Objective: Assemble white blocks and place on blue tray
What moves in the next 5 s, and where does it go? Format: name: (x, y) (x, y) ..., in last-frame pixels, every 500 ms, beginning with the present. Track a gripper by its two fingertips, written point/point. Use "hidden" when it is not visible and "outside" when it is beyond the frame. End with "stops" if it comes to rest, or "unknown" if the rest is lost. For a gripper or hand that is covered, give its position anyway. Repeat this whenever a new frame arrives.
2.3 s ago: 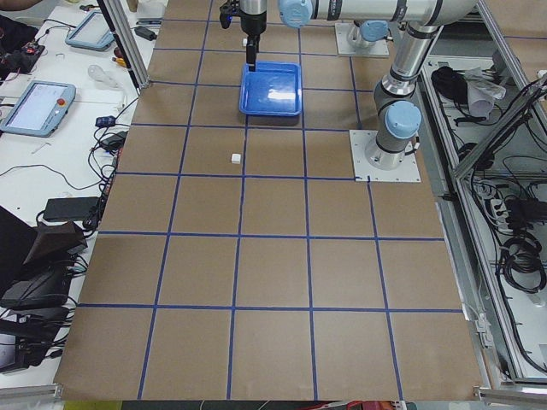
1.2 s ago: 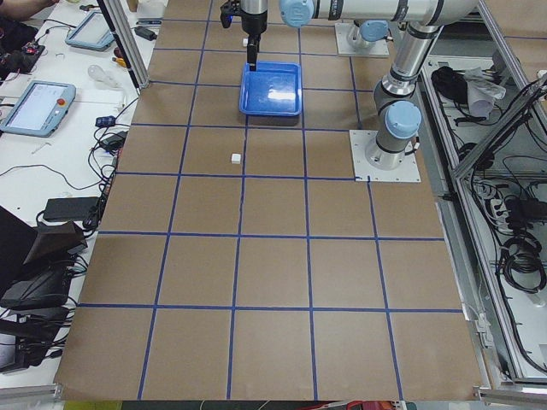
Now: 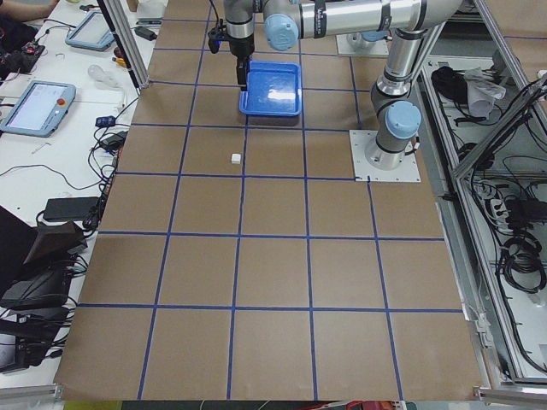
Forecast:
small white block: (236, 158) (236, 158) (236, 158) (236, 158) (236, 158) (236, 158) (236, 158) (237, 148) (238, 124) (239, 104) hidden
robot's left gripper: (245, 91)/(247, 74) (231, 123)/(234, 105) (228, 150)/(232, 132) (232, 160)/(237, 143) (236, 165)/(240, 149) (235, 167)/(238, 153) (236, 167)/(238, 158) (235, 163)/(236, 157) (232, 139)/(234, 132) (242, 105)/(243, 99) (259, 91)/(259, 85)
robot's right gripper: outside outside outside outside (266, 17)/(249, 12) (258, 31)/(242, 28) (255, 40)/(238, 38) (256, 43)/(239, 42) (255, 45)/(241, 44) (250, 43)/(244, 43) (254, 34)/(247, 33)

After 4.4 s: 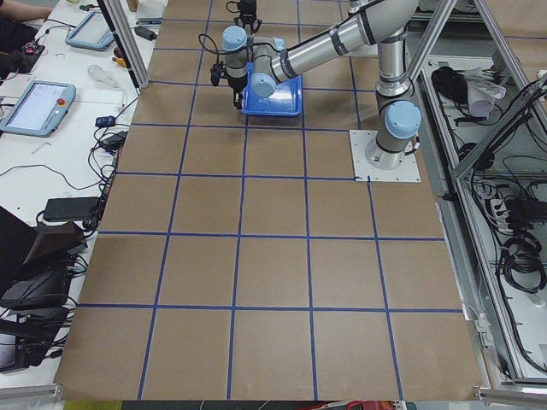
robot's left gripper: (239, 111)/(240, 104) (257, 93)/(257, 86) (263, 91)/(262, 85) (264, 94)/(264, 86) (258, 95)/(258, 79) (252, 101)/(251, 85) (255, 99)/(255, 98) (257, 100)/(257, 100) (260, 101)/(260, 100) stops
robot's right gripper: (251, 44)/(244, 44) (252, 36)/(246, 35) (258, 30)/(251, 29) (266, 31)/(259, 31) (267, 42)/(259, 42) (262, 58)/(255, 57) (260, 72)/(253, 72) (264, 76)/(257, 76) (265, 83)/(258, 82) (266, 88)/(259, 87) (267, 88)/(260, 87)

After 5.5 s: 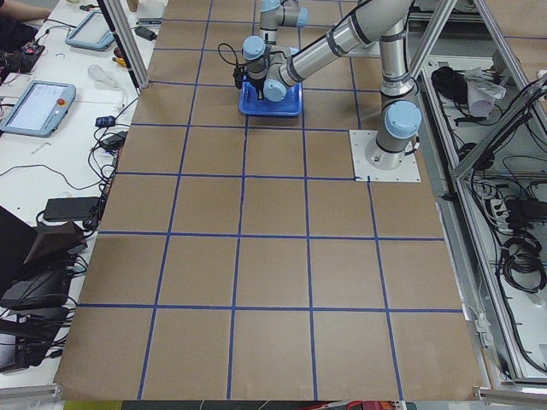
robot's left gripper: (261, 99)/(261, 99) (261, 99)/(261, 99) (261, 99)/(261, 99) (261, 99)/(261, 99) (261, 99)/(261, 99) (261, 98)/(261, 98) (262, 97)/(262, 97) (261, 96)/(261, 96) (256, 94)/(256, 93) (243, 95)/(243, 95) (238, 84)/(240, 77)
robot's right gripper: (268, 89)/(261, 88) (268, 89)/(261, 88) (268, 90)/(261, 89) (269, 91)/(261, 89) (275, 90)/(258, 87) (275, 85)/(256, 82) (272, 69)/(253, 65) (263, 41)/(243, 38) (261, 3)/(241, 0) outside outside

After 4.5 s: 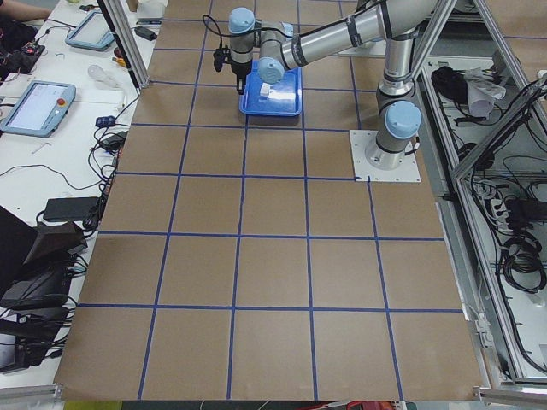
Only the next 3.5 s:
robot's left gripper: (242, 95)/(242, 94) (239, 83)/(240, 75) (245, 74)/(248, 57) (246, 71)/(249, 52) stops

